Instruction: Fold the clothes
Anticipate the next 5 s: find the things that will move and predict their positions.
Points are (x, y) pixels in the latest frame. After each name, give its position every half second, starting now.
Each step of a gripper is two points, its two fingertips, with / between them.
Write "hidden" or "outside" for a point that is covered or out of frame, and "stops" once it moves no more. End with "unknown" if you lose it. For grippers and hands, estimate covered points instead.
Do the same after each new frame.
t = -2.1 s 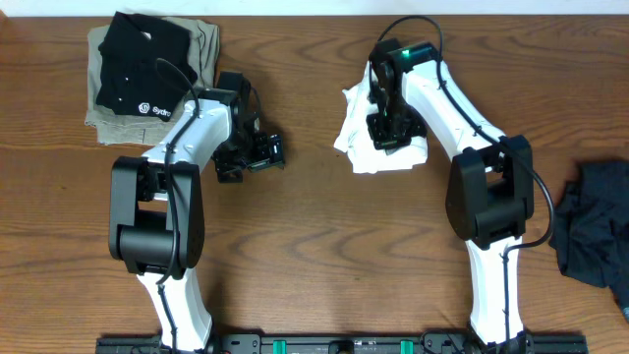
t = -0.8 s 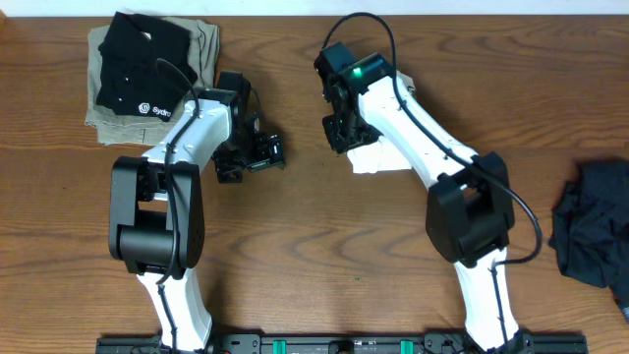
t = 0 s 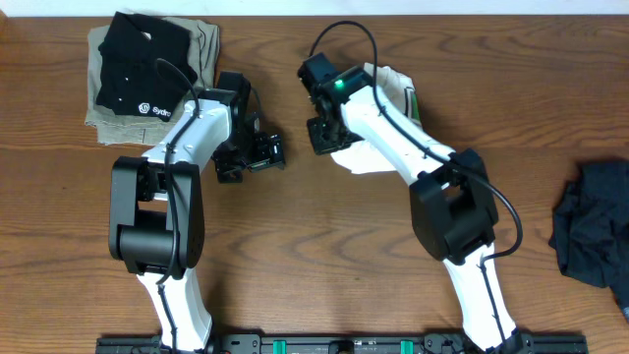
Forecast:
white T-shirt with green print: (376, 123) (372, 127) (371, 128) (371, 128) (371, 128) (371, 128) (368, 128) (362, 127) stops
robot's right gripper: (329, 147)/(329, 147) (316, 155)/(329, 152) (393, 64)/(419, 71) (374, 80)/(391, 85) (376, 88)/(394, 92) (372, 91)/(381, 93) (351, 75)/(351, 75) (306, 73)/(329, 79) (318, 71)/(342, 79) (331, 76)/(333, 76) (295, 89)/(295, 89)

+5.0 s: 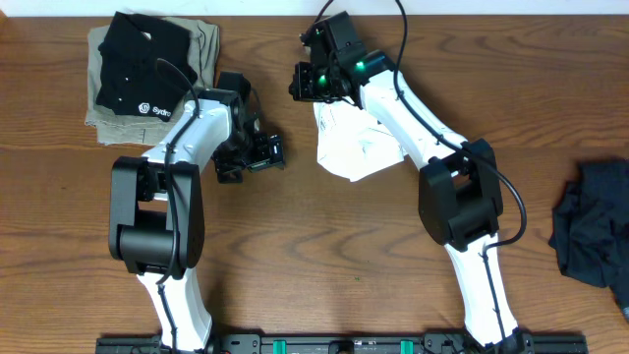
white T-shirt with green print: (362, 127) (362, 127) (362, 127) (359, 127) (351, 126) (345, 124) (341, 125) (335, 128) stops
robot's right gripper: (293, 89)/(293, 89) (346, 60)/(371, 69) (321, 82)/(344, 86) (309, 88)/(309, 88) (278, 93)/(286, 93) (296, 63)/(301, 64) (311, 52)/(311, 52) (292, 109)/(292, 109) (309, 87)/(309, 87) (334, 109)/(334, 109) (352, 159)/(352, 159)

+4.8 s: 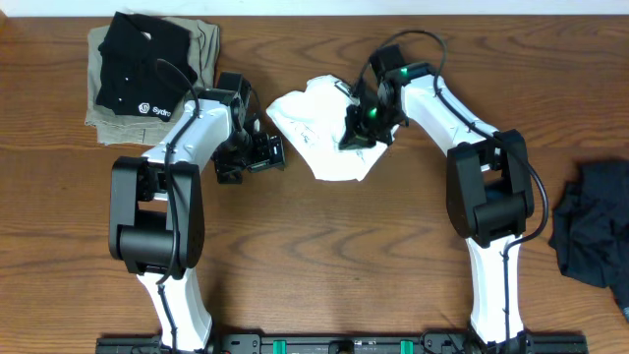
robot's left gripper: (243, 179)/(282, 169) (243, 179)/(282, 169) (243, 179)/(282, 169) (243, 179)/(282, 169) (243, 180)/(282, 169) (243, 179)/(282, 169) (243, 180)/(282, 169) (243, 180)/(282, 169) (257, 178)/(295, 168) stops
robot's right gripper: (342, 149)/(342, 149) (372, 167)/(372, 167) (365, 120)/(365, 120) (359, 122)/(359, 122) (382, 153)/(382, 153) (360, 102)/(364, 102) (335, 121)/(335, 121) (341, 136)/(341, 136) (365, 124)/(365, 124) (363, 147)/(363, 147) (350, 167)/(350, 167)

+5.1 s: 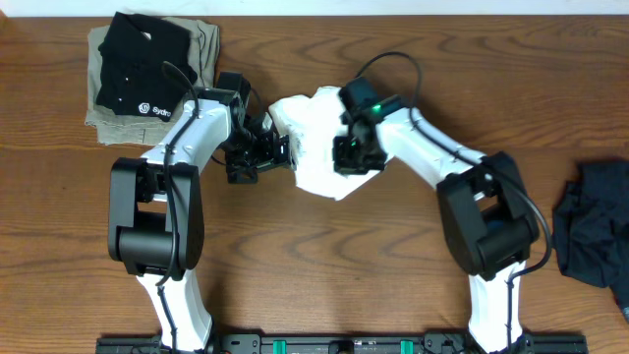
white T-shirt with green print: (330, 140) (325, 151) stops
robot's left gripper: (258, 179)/(295, 168) (253, 179)/(290, 168) (215, 181)/(248, 158) stops
robot's right gripper: (341, 173)/(341, 173) (337, 166)/(342, 166) (324, 90)/(343, 90) (323, 118)/(323, 118) (326, 139)/(326, 139) (330, 101)/(330, 101) (333, 164)/(333, 164) (337, 175)/(337, 175) (333, 93)/(333, 93) (311, 128)/(311, 128) (311, 117)/(311, 117)

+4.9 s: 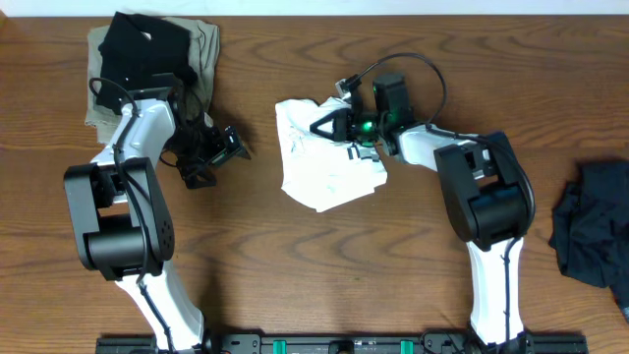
robot's left gripper: (216, 181)/(250, 158) (216, 181)/(250, 158) (216, 182)/(250, 159) (216, 184)/(250, 160) (216, 185)/(250, 161) (216, 187)/(250, 163) (216, 187)/(250, 163) (216, 186)/(250, 163) (236, 176)/(265, 154) (250, 161)/(273, 144) (261, 152)/(288, 139)
robot's right gripper: (311, 127)/(311, 127) (311, 90)/(311, 90) (316, 113)/(316, 113) (333, 88)/(333, 88) (302, 140)/(302, 140) (298, 159)/(298, 159) (307, 148)/(307, 148) (309, 194)/(309, 194) (313, 195)/(313, 195) (376, 163)/(414, 164) (397, 173)/(440, 172)

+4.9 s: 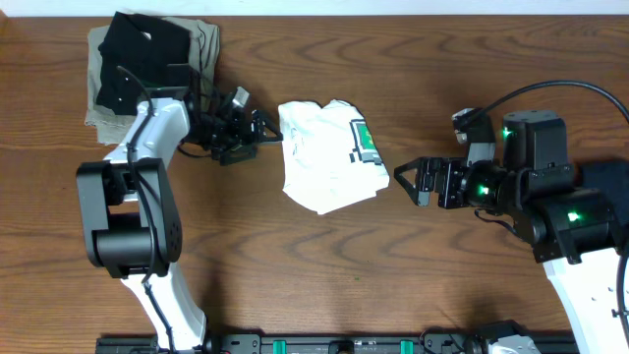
white T-shirt with green print: (330, 155) (330, 155) (330, 155) (333, 155) (337, 155) (340, 153) (338, 148) (326, 124) (280, 82) (231, 38) (180, 28)
robot's left gripper: (257, 152)/(283, 138) (266, 159)/(292, 145) (286, 156)/(312, 144) (296, 155)/(324, 141) (298, 154)/(327, 142) (311, 154)/(318, 151) (314, 152)/(315, 151) (304, 118)/(305, 118) (252, 73)/(254, 73) (207, 7)/(209, 6) (147, 5)/(149, 5)
robot's right gripper: (396, 171)/(439, 170) (398, 175)/(441, 175) (398, 178)/(441, 178) (398, 182)/(442, 183) (399, 183)/(442, 184) (399, 184)/(442, 185) (399, 187)/(443, 187) (402, 192)/(446, 192) (403, 199)/(448, 199) stops

